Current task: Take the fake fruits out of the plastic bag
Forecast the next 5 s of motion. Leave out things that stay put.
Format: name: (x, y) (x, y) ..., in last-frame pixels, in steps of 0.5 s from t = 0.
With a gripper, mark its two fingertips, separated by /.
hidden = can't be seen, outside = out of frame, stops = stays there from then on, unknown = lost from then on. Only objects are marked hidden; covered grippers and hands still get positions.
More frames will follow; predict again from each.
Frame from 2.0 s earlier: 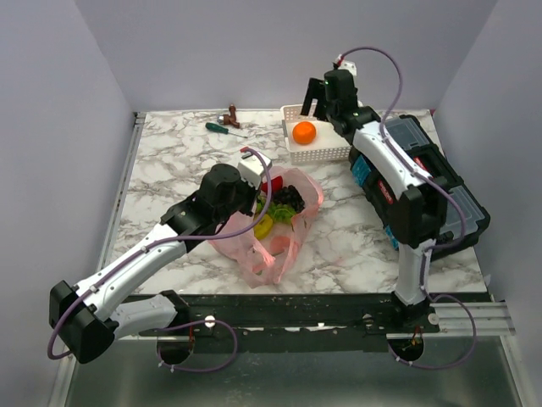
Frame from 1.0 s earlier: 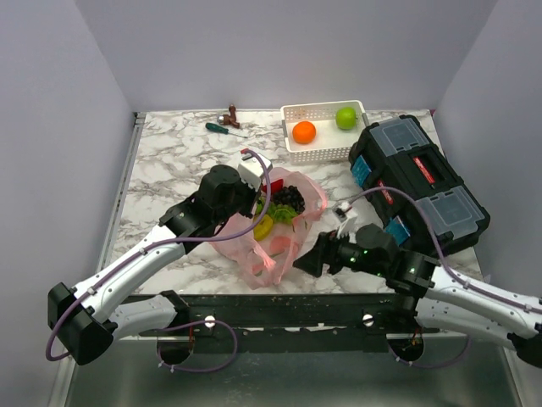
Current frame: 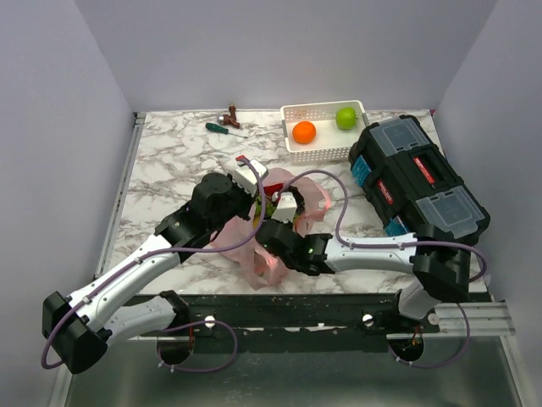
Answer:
yellow starfruit: (262, 224) (262, 224) hidden hidden (260, 219) (266, 226) (277, 240) (274, 240) hidden (275, 241) (277, 235)
robot's right gripper: (258, 233)/(268, 232) (252, 230)/(276, 232) (246, 225)/(271, 228) (249, 226)/(266, 228) (256, 223)/(271, 223) (268, 218)/(272, 218) (262, 222)/(277, 221) (267, 225)/(292, 224) (277, 236)/(299, 234) (273, 229)/(287, 227) (269, 217)/(284, 216)

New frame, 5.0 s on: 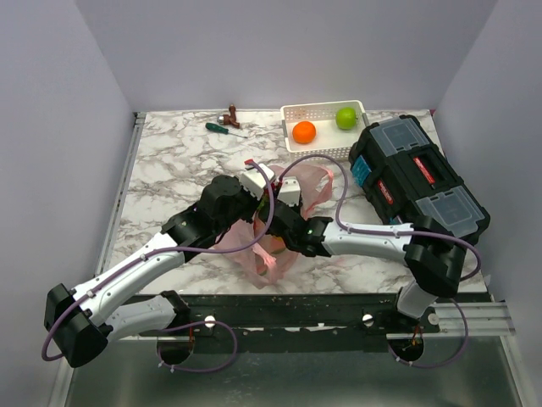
yellow starfruit: (276, 237) (284, 219) (288, 211) (296, 193) (308, 153) (319, 130) (325, 119) hidden hidden hidden (325, 133)
robot's right gripper: (269, 218)/(283, 216) (272, 205)/(287, 204) (276, 207)/(289, 205) (283, 184)/(296, 180) (291, 141)/(309, 139) (315, 109)/(331, 111) (322, 103)/(336, 106) (316, 113)/(328, 114) (321, 125)/(333, 126) (319, 130)/(335, 130) (321, 115)/(340, 115)

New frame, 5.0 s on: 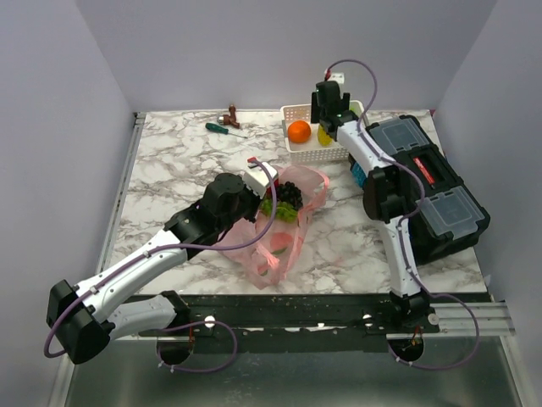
robot's right gripper: (320, 116)/(340, 116) (334, 124)/(356, 129) (339, 193)/(357, 199) (292, 253)/(309, 251) (269, 228)/(288, 223) (267, 215)/(282, 210) (278, 214)/(293, 209) (276, 216)/(298, 208) (279, 212)/(289, 209) (277, 209)/(282, 208) (281, 213)/(285, 212)

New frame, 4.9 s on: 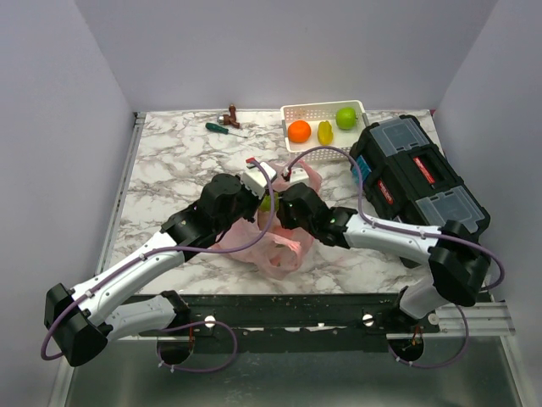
yellow starfruit: (325, 133) (325, 133) (325, 133) (325, 133) (325, 133) (325, 133) (325, 133) (325, 133) hidden hidden (324, 118)
green grape bunch: (274, 203) (279, 201) (297, 181) (318, 156) (327, 115) (330, 107) (321, 124) (315, 137) (316, 137) (320, 135) (322, 134)
robot's right gripper: (279, 213)/(284, 212) (289, 212)/(293, 210) (305, 199)/(310, 197) (325, 171)/(331, 170) (332, 129)/(338, 130) (332, 117)/(337, 118) (322, 130)/(326, 129) (319, 147)/(323, 146) (319, 146)/(327, 142) (324, 133)/(344, 126) (317, 147)/(339, 149)

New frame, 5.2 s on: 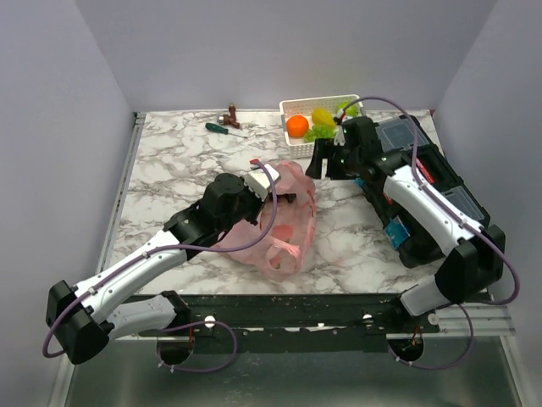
pink plastic bag: (267, 221) (269, 223) (268, 223) (266, 228) (264, 234) stops
dark grape bunch: (282, 198) (283, 198) (283, 198) (283, 198) hidden (277, 208) hidden hidden hidden hidden hidden
robot's left gripper: (268, 198)/(269, 198) (271, 198)/(272, 199) (271, 198)/(271, 198) (269, 196)/(270, 197) (265, 193)/(266, 194) (265, 193)/(266, 193) (266, 193)/(266, 194) (266, 194)/(267, 195) (261, 196)/(262, 196) (255, 196)/(255, 196) (271, 202)/(272, 202)
robot's right gripper: (308, 174)/(330, 174) (321, 224)/(340, 226) (310, 226)/(324, 226) (256, 262)/(269, 257) (236, 277)/(253, 267) (265, 244)/(280, 240) (252, 243)/(267, 239) (244, 227)/(263, 223) (231, 226)/(255, 221) (228, 229)/(254, 224) (233, 232)/(253, 227)

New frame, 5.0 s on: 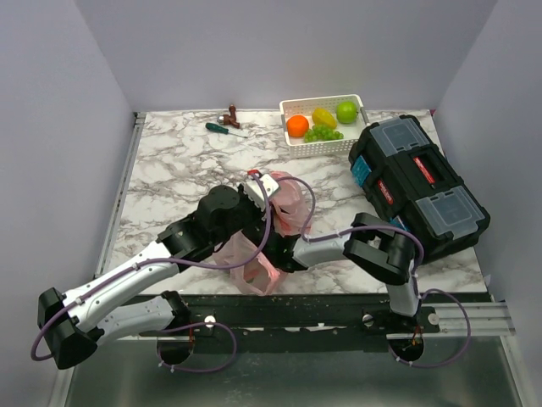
red apple: hidden hidden hidden (263, 234) (288, 216) (307, 184) hidden hidden hidden (337, 109) hidden
robot's left gripper: (272, 202)/(272, 202) (255, 207)/(256, 208) (252, 207)/(253, 207) (245, 199)/(246, 199) (245, 202)/(246, 202) (245, 200)/(245, 201) (246, 200)/(246, 201) (247, 201)/(248, 202) stops
robot's right gripper: (234, 232)/(255, 227) (245, 229)/(265, 223) (240, 235)/(258, 226) (246, 242)/(264, 234) (271, 226)/(289, 219) (299, 186)/(324, 184) (312, 132)/(339, 135) (311, 119)/(334, 121) (324, 117)/(344, 115) (336, 123)/(355, 119) (335, 125)/(357, 120)

